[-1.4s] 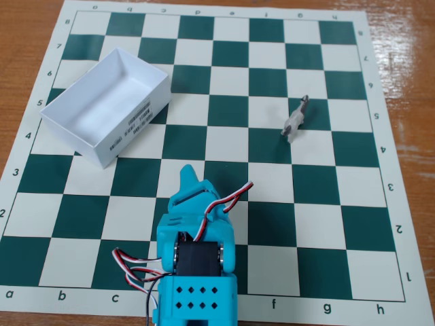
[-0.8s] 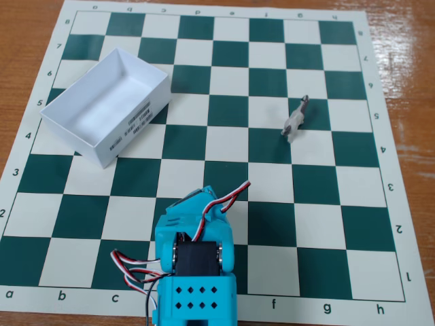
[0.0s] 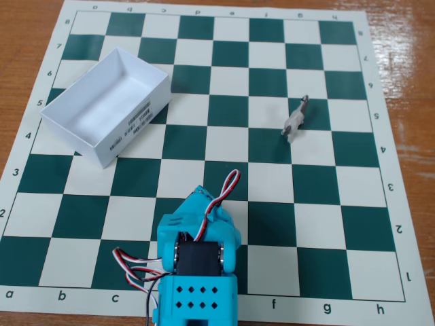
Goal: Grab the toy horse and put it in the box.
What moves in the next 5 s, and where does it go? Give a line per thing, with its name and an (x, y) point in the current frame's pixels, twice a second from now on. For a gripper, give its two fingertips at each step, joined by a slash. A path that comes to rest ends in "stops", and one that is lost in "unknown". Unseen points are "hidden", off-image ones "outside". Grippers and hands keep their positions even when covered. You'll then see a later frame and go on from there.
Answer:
grey toy horse: (295, 120) (295, 120) (295, 120) (295, 120) hidden hidden (295, 120) (287, 107) (280, 94) (233, 81) (161, 70)
gripper: outside (211, 295)/(223, 268) (230, 246)/(244, 216) (264, 207)/(280, 179) (279, 180)/(294, 153) (291, 158)/(305, 132) (290, 156)/(303, 131) (287, 158)/(292, 148) (286, 145)/(287, 142) (187, 118)/(187, 115) (96, 92)/(95, 89)

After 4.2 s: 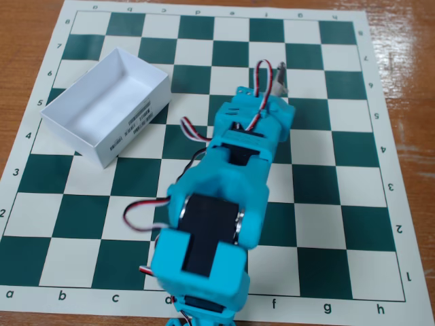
grey toy horse: (277, 88) (204, 77) (132, 66) (120, 55) (110, 59) (99, 62) hidden (102, 126) stops
gripper: (256, 125)/(256, 122) (141, 98)/(140, 95) (87, 80)/(86, 77) (114, 75)/(114, 71) (100, 76)/(100, 72) (94, 77)/(88, 59) (95, 75)/(86, 47) (196, 109)/(197, 81) (206, 257)/(216, 228) outside/(211, 305) outside

